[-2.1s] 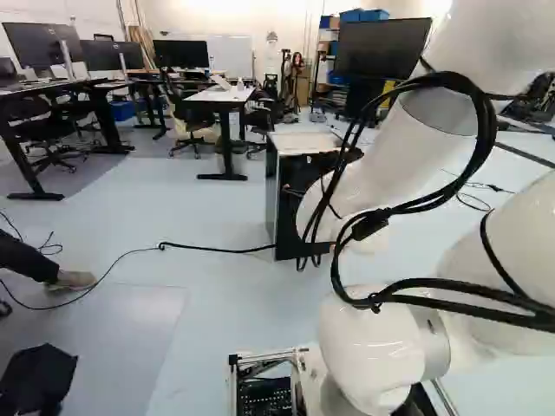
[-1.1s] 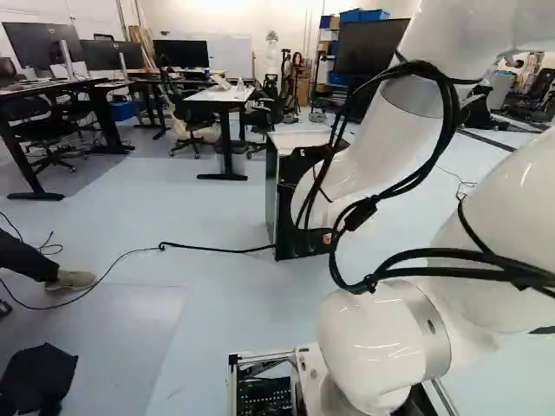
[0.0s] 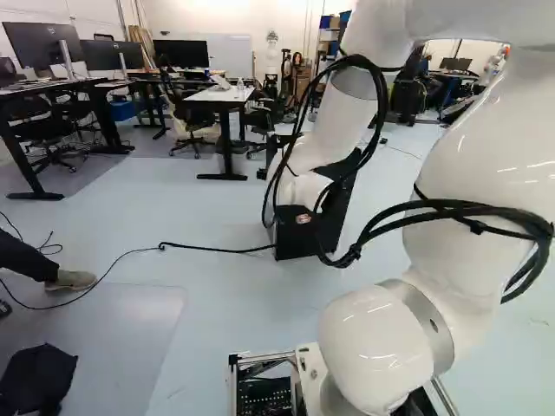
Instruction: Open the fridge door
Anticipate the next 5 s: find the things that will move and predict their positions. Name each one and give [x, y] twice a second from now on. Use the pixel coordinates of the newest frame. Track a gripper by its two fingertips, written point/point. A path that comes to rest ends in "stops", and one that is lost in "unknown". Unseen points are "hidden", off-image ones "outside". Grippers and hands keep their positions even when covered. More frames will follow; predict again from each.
robot gripper: [284, 164]/[314, 172] [277, 159]/[304, 172] [270, 159]/[293, 177] [265, 161]/[282, 183] [263, 164]/[273, 190] [263, 167]/[267, 194] [263, 169]/[264, 197] [265, 168]/[266, 196] [269, 166]/[269, 193] [275, 163]/[275, 189] [281, 161]/[280, 186]

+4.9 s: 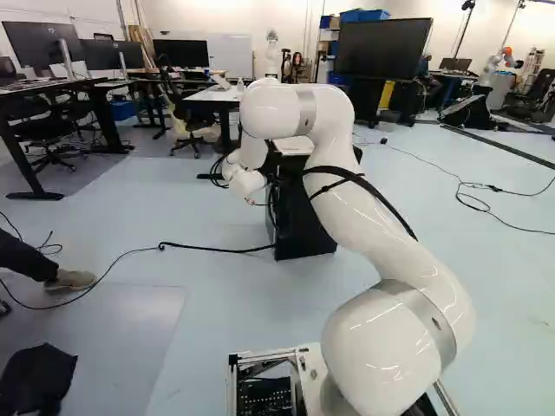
robot gripper: [281, 161]/[280, 186] [282, 162]/[281, 187] [282, 162]/[281, 187] [283, 162]/[282, 187] [285, 161]/[284, 187] [287, 162]/[286, 187] [290, 163]/[289, 188] [291, 166]/[290, 191] [285, 166]/[284, 192] [282, 164]/[282, 189] [282, 163]/[281, 188]

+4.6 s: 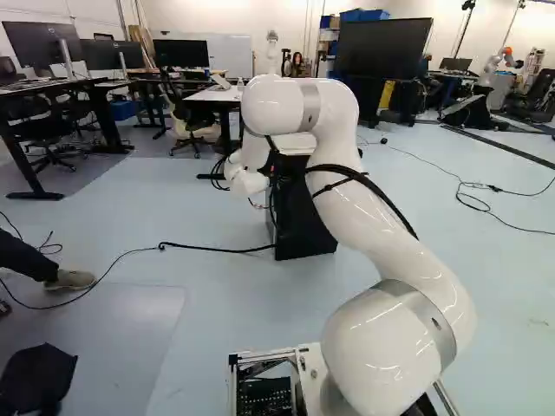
black mini fridge door: [313, 205] [313, 205] [313, 205] [313, 205] [313, 205] [313, 205] [314, 208] [318, 215] [321, 219] [323, 220] [326, 223]
robot gripper: [282, 163]/[281, 188] [282, 162]/[281, 188] [282, 162]/[281, 187] [283, 161]/[282, 186] [284, 161]/[283, 186] [286, 161]/[285, 186] [291, 163]/[290, 188] [298, 168]/[297, 193] [305, 173]/[303, 200] [311, 178]/[309, 205] [320, 182]/[318, 210]

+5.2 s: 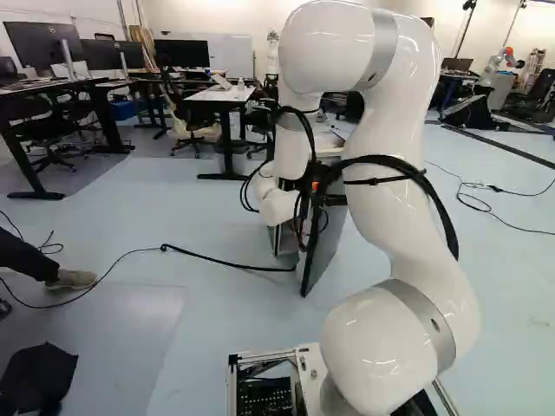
black mini fridge door: [328, 224] [334, 227] [338, 229] [339, 229] [341, 229] [349, 230] [359, 231] [366, 230] [372, 229] [376, 228] [378, 227]
long black power cable: [164, 248] [168, 251] [171, 255] [171, 255] [172, 256] [176, 261] [181, 267] [187, 275] [194, 282] [201, 289] [205, 293]
robot gripper: [323, 184]/[321, 212] [335, 189]/[331, 218] [337, 189]/[334, 218] [344, 187]/[340, 216] [351, 184]/[347, 212] [362, 180]/[358, 208] [374, 176]/[370, 203] [385, 172]/[380, 199] [394, 169]/[390, 195] [402, 166]/[398, 192] [405, 166]/[401, 191]

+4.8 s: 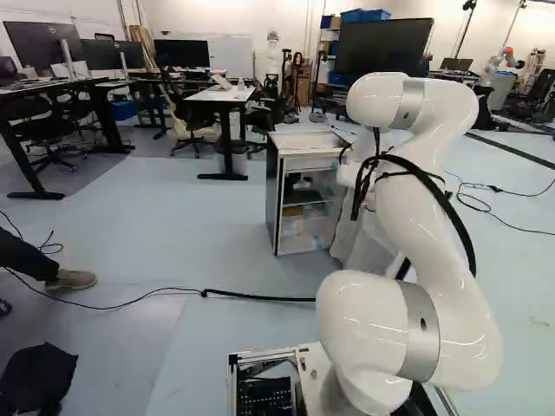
robot gripper: [407, 165]/[402, 190] [402, 167]/[398, 193] [396, 171]/[391, 197] [385, 175]/[381, 202] [381, 178]/[376, 205] [377, 176]/[375, 204] [370, 175]/[374, 203] [358, 174]/[371, 199] [337, 176]/[364, 192] [320, 178]/[353, 185] [317, 181]/[351, 185]

